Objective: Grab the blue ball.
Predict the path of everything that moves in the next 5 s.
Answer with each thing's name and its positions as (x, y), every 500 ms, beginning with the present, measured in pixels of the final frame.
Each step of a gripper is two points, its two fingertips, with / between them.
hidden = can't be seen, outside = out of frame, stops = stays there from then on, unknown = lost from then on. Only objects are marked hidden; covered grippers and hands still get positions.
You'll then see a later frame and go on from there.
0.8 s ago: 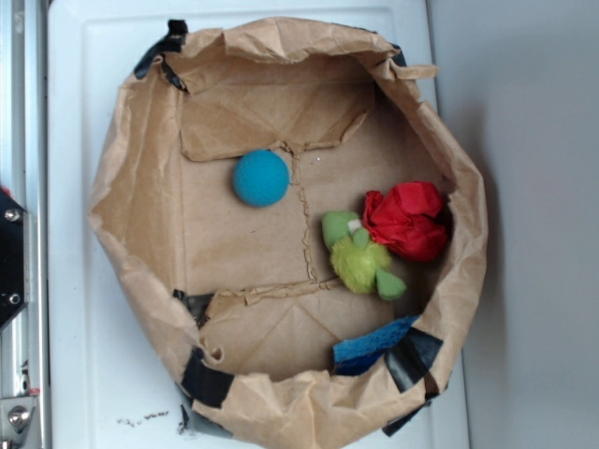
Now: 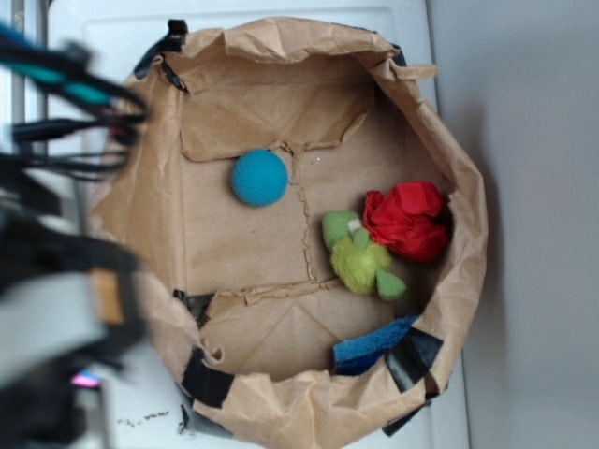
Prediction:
black robot gripper: outside outside (219, 207)/(203, 373) (298, 153)/(297, 309) (268, 117)/(274, 257) (256, 116)/(262, 245) (236, 116)/(241, 239) (221, 116)/(225, 240) (218, 125)/(222, 248) (208, 131)/(214, 249) (195, 126)/(203, 248)

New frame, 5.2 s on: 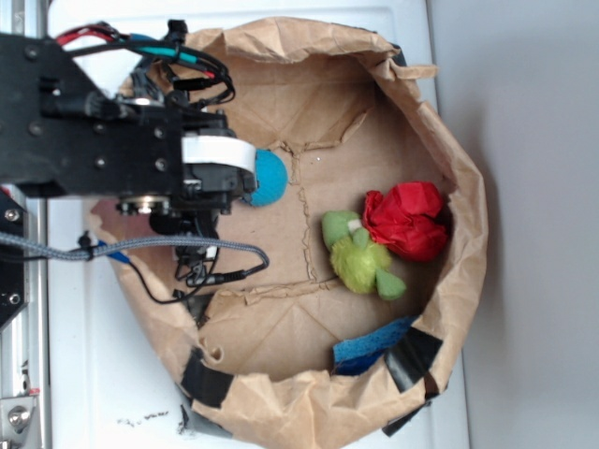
blue ball: (259, 178) (259, 178) hidden hidden hidden (283, 226) (285, 224) (284, 223) hidden hidden hidden
red crumpled paper: (407, 221) (407, 221) (407, 221) (419, 209) (417, 206) (413, 210) (413, 210) (413, 210) (413, 210) (412, 214) (412, 218)
green plush toy: (360, 256) (360, 256) (360, 256) (379, 239) (376, 239) (371, 247) (371, 247) (371, 247) (371, 247) (370, 250) (369, 254)
black robot gripper: (190, 123)/(198, 247) (226, 126)/(233, 249) (334, 168)/(331, 281) (357, 171)/(351, 278) (357, 172)/(350, 277) (309, 145)/(304, 263) (274, 112)/(282, 243) (273, 114)/(279, 239) (272, 114)/(279, 239) (285, 134)/(290, 250) (295, 158)/(302, 262)

